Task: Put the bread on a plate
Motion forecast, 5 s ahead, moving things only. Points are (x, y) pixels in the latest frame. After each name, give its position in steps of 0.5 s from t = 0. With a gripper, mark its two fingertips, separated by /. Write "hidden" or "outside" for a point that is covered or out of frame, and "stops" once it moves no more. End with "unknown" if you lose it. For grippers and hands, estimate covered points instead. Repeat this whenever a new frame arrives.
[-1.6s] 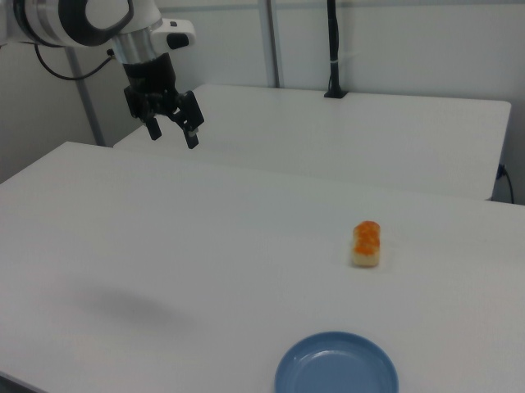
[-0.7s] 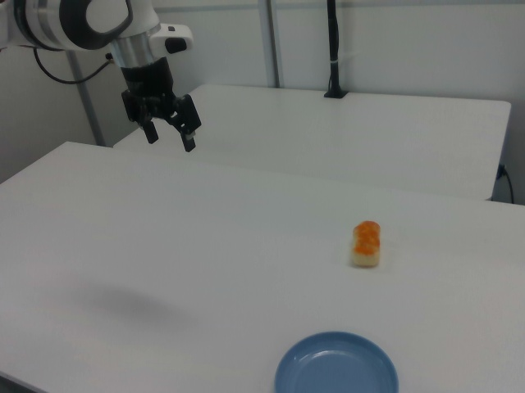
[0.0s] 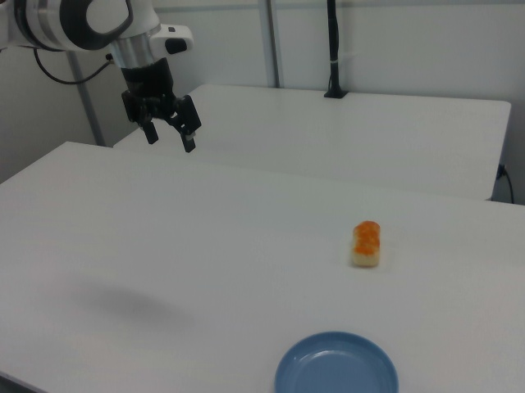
gripper: (191, 150)/(157, 143) (191, 150)/(157, 143) (191, 151)/(157, 144) (191, 151)/(157, 144) (193, 152)/(159, 145) (193, 153)/(159, 146) (202, 160)/(168, 152) (268, 177)/(234, 172) (328, 193)/(292, 190) (349, 216)/(313, 213) (369, 230)/(334, 227)

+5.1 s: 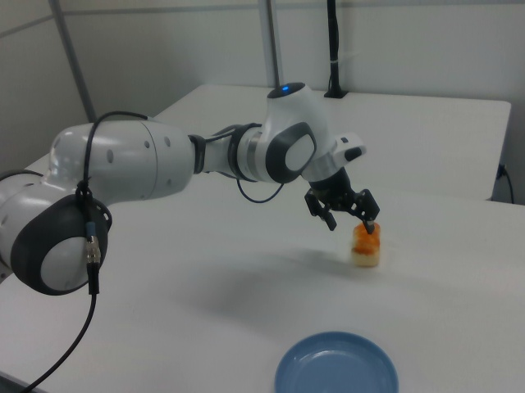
golden bread roll: (366, 244) (366, 244) (366, 244) (367, 243) (363, 242) (340, 246) (317, 249) (313, 272) (338, 326) (342, 352) (345, 377)
gripper: (372, 232)/(337, 229) (377, 245)/(342, 242) (381, 248)/(347, 246) (379, 256)/(358, 255) (377, 242)/(362, 241) (349, 218)/(334, 217) (299, 241)/(285, 238) (312, 283)/(298, 276) (340, 340)/(324, 331) (346, 374)/(330, 366) (358, 391)/(329, 381)

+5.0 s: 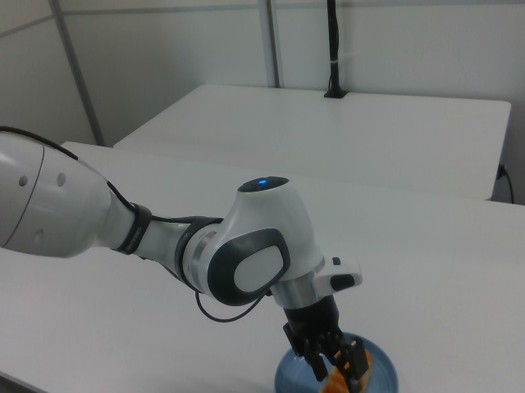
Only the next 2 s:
gripper: (358, 391)/(329, 381) (365, 384)/(323, 367) (291, 234)/(257, 213) (207, 150)/(184, 133) (185, 139)/(155, 128)

